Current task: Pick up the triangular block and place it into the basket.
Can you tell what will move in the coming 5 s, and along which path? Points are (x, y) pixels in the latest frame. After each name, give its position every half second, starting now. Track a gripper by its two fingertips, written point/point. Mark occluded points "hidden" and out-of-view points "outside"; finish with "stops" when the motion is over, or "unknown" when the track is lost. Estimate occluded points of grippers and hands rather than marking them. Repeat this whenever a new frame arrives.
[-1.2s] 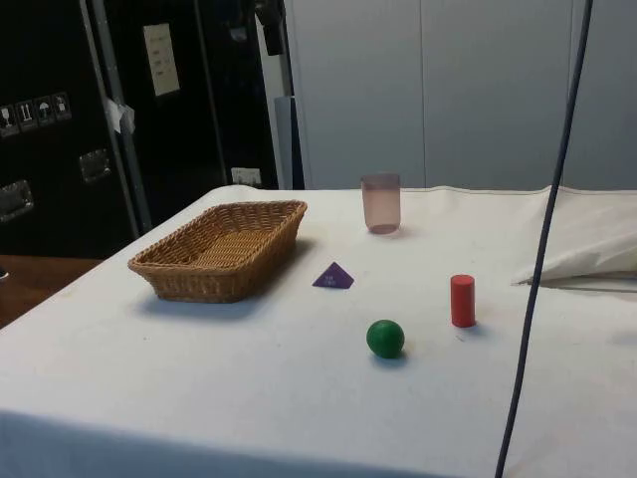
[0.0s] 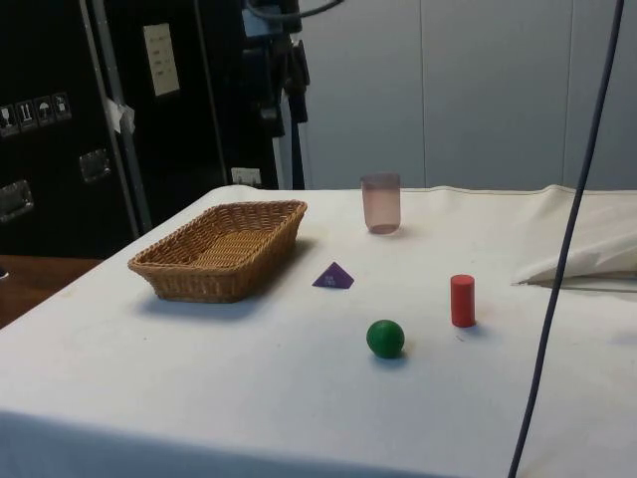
purple triangular block: (333, 277) (333, 277) (333, 277) (333, 277) (333, 277) (333, 277) (333, 277) (335, 275) (327, 257) (318, 239) (305, 218)
black robot gripper: (276, 135)/(301, 122) (291, 164)/(315, 147) (306, 192)/(328, 173) (321, 220)/(342, 198) (323, 245)/(344, 221) (322, 265)/(343, 239) (324, 278)/(344, 252) (331, 278)/(340, 268) (322, 259)/(332, 250) (313, 240)/(323, 232) (300, 220)/(310, 212)

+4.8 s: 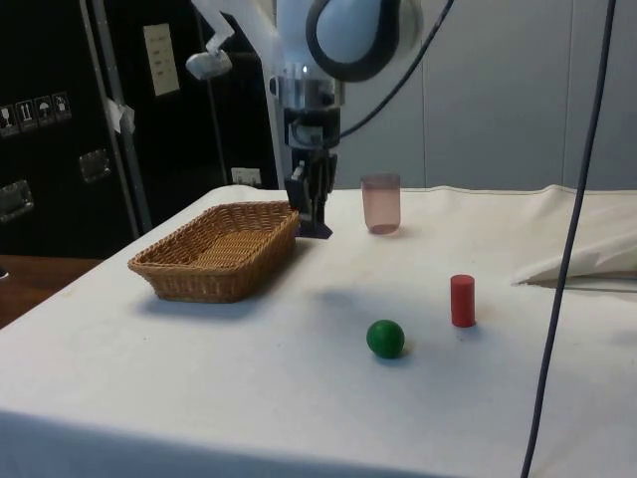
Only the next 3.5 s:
purple triangular block: (313, 228) (293, 204) (266, 199) (242, 198) (233, 207) (235, 227) (243, 227) (247, 240)
black robot gripper: (308, 229)/(317, 221) (288, 206)/(298, 199) (260, 200)/(271, 193) (237, 200)/(248, 193) (227, 209)/(239, 202) (229, 229)/(241, 221) (223, 241)/(249, 223) (221, 241)/(253, 220)

